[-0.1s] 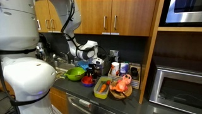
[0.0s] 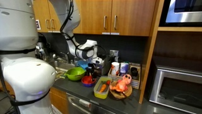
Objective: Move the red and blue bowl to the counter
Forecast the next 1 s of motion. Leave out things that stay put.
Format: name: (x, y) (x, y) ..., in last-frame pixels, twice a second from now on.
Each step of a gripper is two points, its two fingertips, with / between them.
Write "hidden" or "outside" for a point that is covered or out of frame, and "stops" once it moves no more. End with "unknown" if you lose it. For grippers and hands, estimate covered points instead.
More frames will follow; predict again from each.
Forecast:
gripper: (94, 82)/(89, 77) (91, 79)/(87, 74) (90, 78)/(86, 73)

